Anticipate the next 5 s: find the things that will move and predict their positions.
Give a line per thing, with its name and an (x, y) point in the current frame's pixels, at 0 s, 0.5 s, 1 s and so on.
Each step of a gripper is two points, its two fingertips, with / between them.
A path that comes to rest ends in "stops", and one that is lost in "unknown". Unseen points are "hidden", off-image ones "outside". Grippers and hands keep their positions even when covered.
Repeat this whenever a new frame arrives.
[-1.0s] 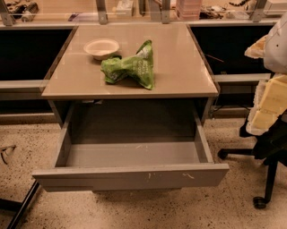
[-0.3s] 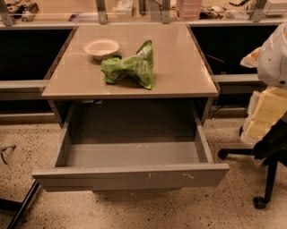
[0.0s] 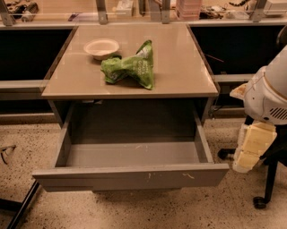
gray drawer: (132, 144) (132, 144) (132, 144) (132, 144) (132, 144) (132, 144) (132, 144) (132, 140) (132, 137) (132, 134) (132, 133)
robot gripper with yellow fingers: (230, 94)/(240, 170) (222, 109)/(235, 186) (214, 125)/(230, 201) (205, 142)/(225, 215) (196, 159)/(221, 227) (186, 170)/(211, 227) (176, 181)/(201, 227) (169, 176)/(191, 227) (161, 171)/(180, 227) (158, 165)/(174, 219) (154, 164)/(170, 213)

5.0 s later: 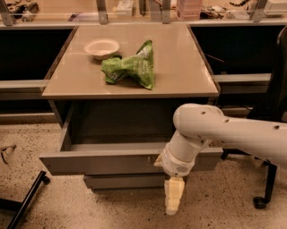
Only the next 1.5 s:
gray drawer: (132, 133) (132, 127) (132, 122) (132, 118)
robot gripper with yellow fingers: (154, 164)/(170, 213) (152, 155)/(168, 204) (149, 146)/(165, 194) (148, 140)/(163, 188)

